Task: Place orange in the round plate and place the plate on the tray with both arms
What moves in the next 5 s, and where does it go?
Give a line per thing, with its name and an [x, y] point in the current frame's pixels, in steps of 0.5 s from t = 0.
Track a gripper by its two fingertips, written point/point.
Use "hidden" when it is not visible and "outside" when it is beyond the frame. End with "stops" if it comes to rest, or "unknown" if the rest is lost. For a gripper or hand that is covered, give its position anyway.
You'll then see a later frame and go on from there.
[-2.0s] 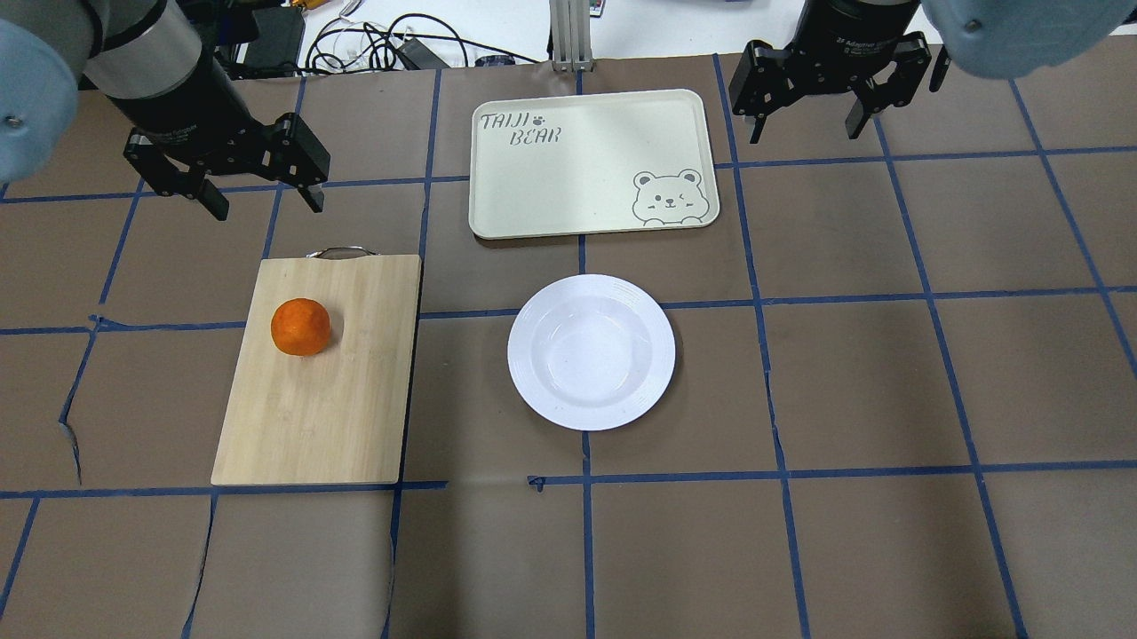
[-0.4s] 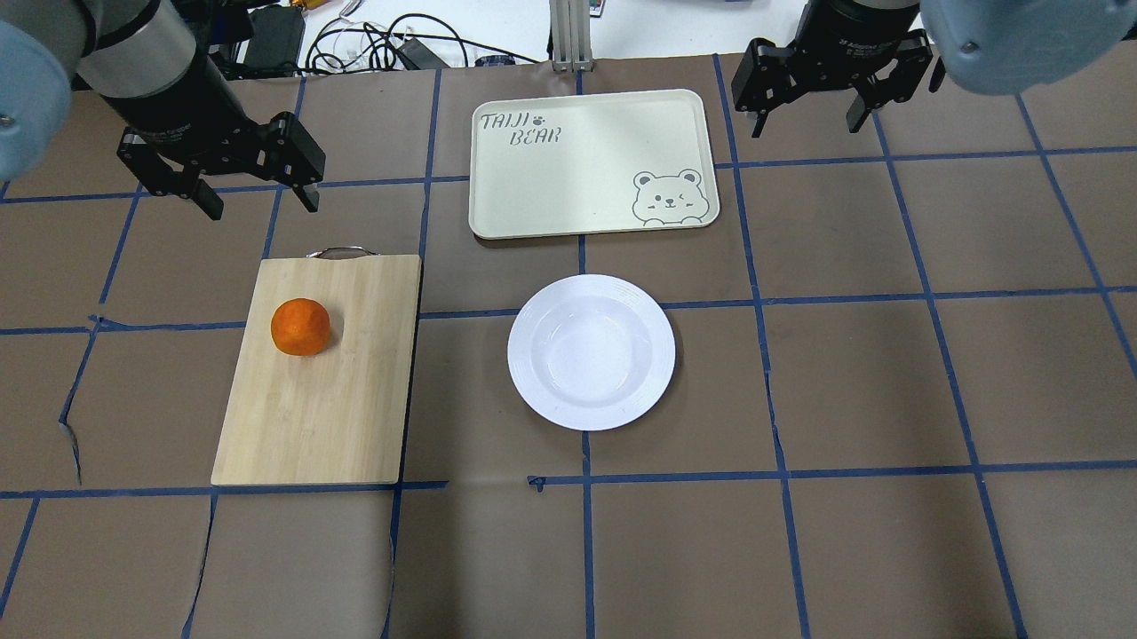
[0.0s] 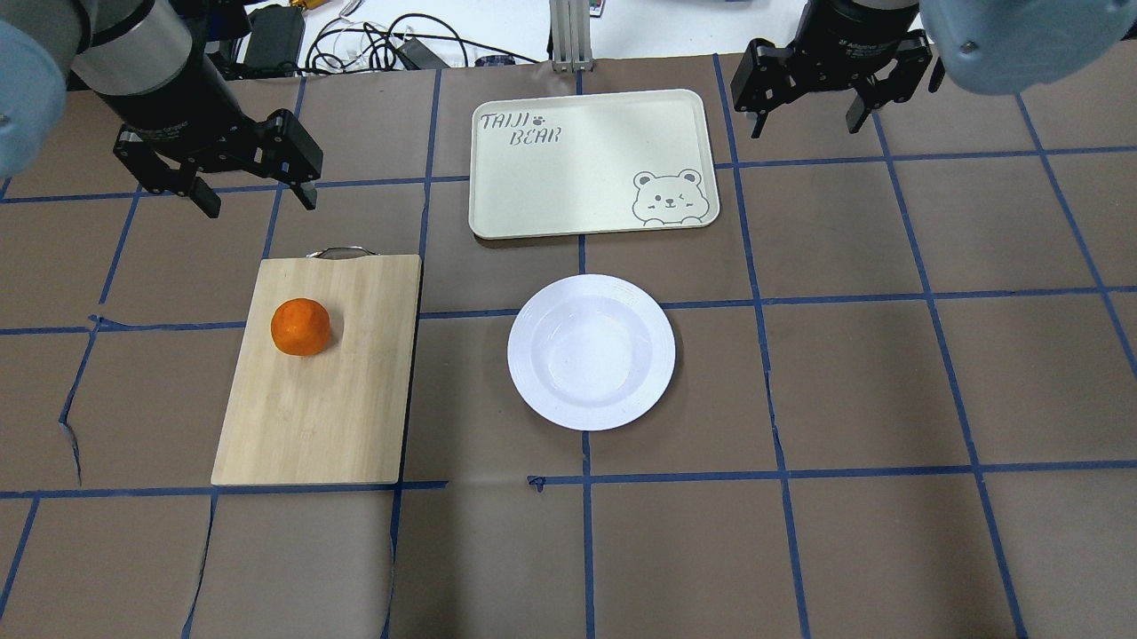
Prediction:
orange: [300, 327] [300, 327] [300, 327] [300, 327] [300, 327] [300, 327] [301, 323] [314, 308] [375, 255] [489, 267] [558, 295]
robot's left gripper: [221, 210]/[308, 202] [220, 209]/[308, 201] [212, 217]/[299, 209] [169, 258]/[252, 250] [212, 292]/[283, 279] [260, 312]/[322, 297] [274, 324]/[332, 311] [282, 313]/[328, 302] [366, 256]/[410, 235] [504, 283]/[547, 257] [556, 326]/[600, 301]

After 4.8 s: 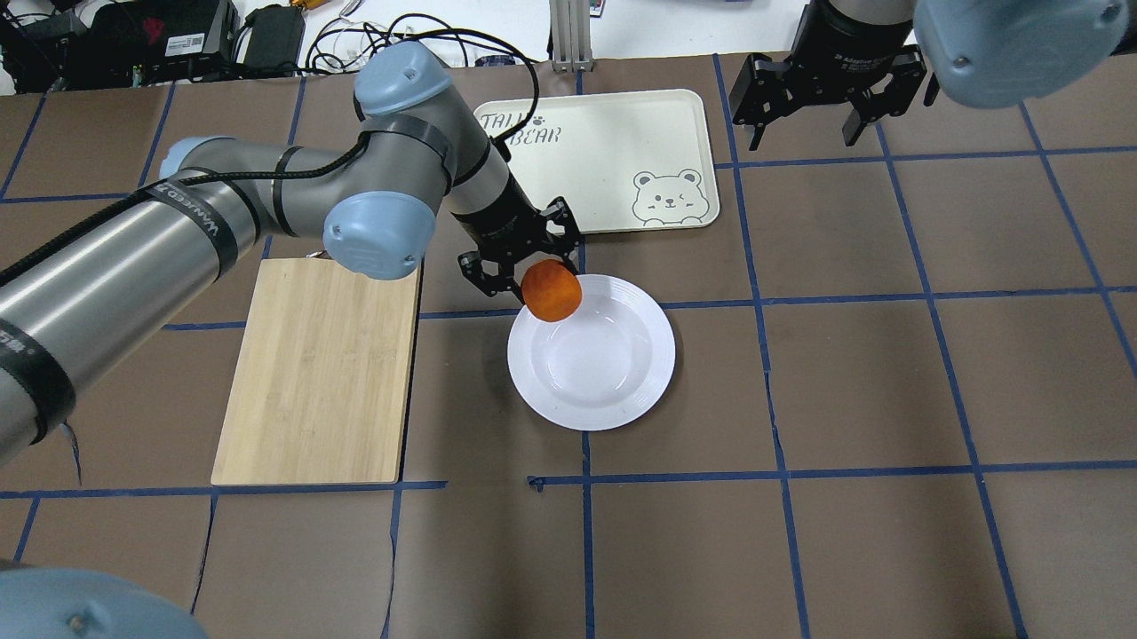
orange: [551, 289] [570, 303] [588, 318] [593, 325] [587, 326] [581, 325] [581, 325] [581, 325] [581, 325] [577, 319] [570, 309]
robot's left gripper: [549, 314]/[593, 289] [555, 318]/[606, 290] [506, 271]/[568, 242] [380, 213]/[450, 188] [232, 204]/[316, 194] [214, 201]/[301, 190] [218, 201]/[304, 190] [211, 193]/[299, 182] [215, 199]/[302, 188] [224, 215]/[310, 205] [227, 221]/[312, 210]
robot's right gripper: [755, 142]/[843, 139] [755, 142]/[842, 139] [751, 143]/[837, 141] [696, 203]/[770, 210] [657, 288]/[719, 302] [645, 322]/[703, 340] [624, 336]/[678, 359] [610, 347]/[664, 370] [616, 366]/[651, 381] [626, 359]/[638, 364] [630, 326]/[635, 329]

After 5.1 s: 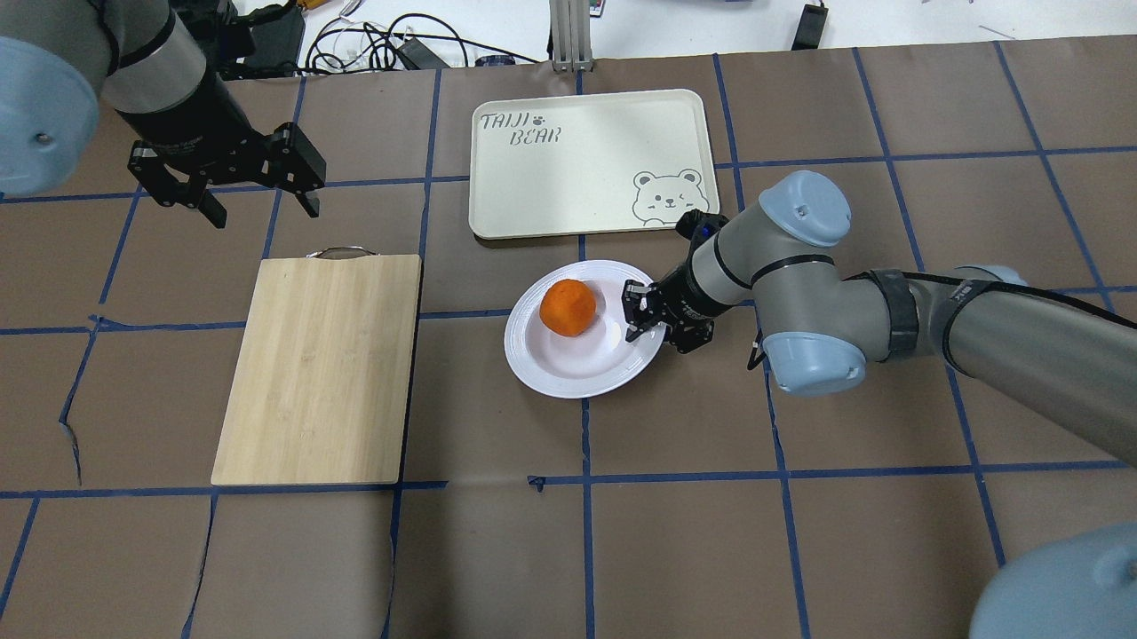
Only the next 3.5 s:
orange: [568, 307] [571, 190] [570, 141] [568, 140] [566, 139] [582, 142] stops
white round plate: [585, 328] [591, 210] [592, 160] stops
robot's right gripper: [632, 317]/[635, 319] [640, 226]/[643, 228] [635, 144]/[637, 146] [631, 154]/[635, 157] [634, 147]/[650, 159] [672, 92]/[729, 112] [745, 76]/[828, 87] [768, 115]/[861, 116]

